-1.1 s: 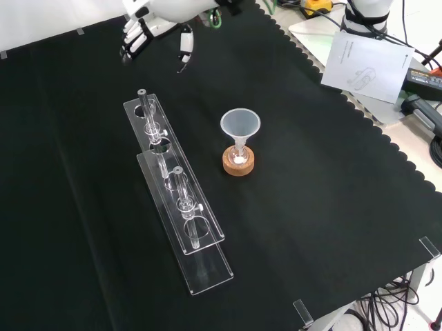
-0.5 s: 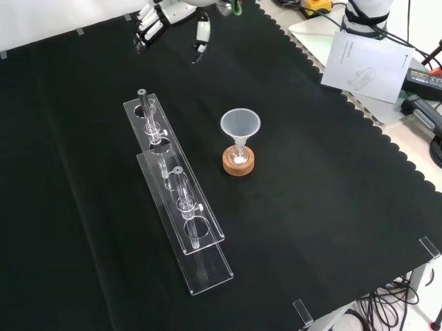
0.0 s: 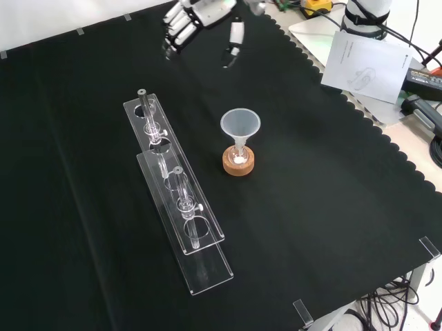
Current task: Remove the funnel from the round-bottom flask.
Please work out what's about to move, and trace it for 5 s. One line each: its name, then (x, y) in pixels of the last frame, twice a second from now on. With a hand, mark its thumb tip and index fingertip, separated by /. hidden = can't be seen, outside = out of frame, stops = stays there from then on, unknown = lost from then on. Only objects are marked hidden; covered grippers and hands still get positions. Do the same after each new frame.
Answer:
translucent plastic funnel: (240, 130) (240, 130) (240, 130) (240, 130) (240, 130) (240, 130) (240, 130) (240, 130) (240, 130) (240, 128) (240, 121)
white five-fingered robot hand: (225, 67)/(168, 58) (263, 75)/(206, 70) (290, 87)/(230, 85) (290, 97)/(229, 99) (282, 104)/(222, 109) (278, 110)/(218, 118) (274, 118)/(215, 127) (271, 125)/(214, 135) (268, 128)/(213, 139) (266, 128)/(213, 138) (263, 122)/(212, 130)

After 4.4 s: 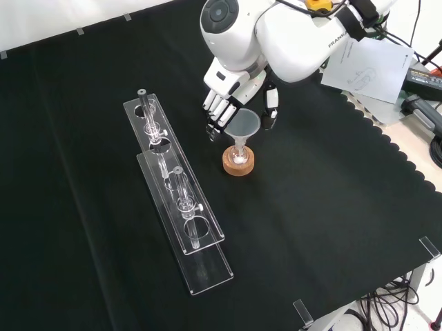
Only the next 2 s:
translucent plastic funnel: (240, 130) (240, 122) (239, 115) (243, 100) (243, 80)
white five-fingered robot hand: (266, 129)/(213, 140) (264, 123)/(212, 131) (262, 117)/(212, 123) (265, 104)/(214, 107) (265, 86)/(212, 85)

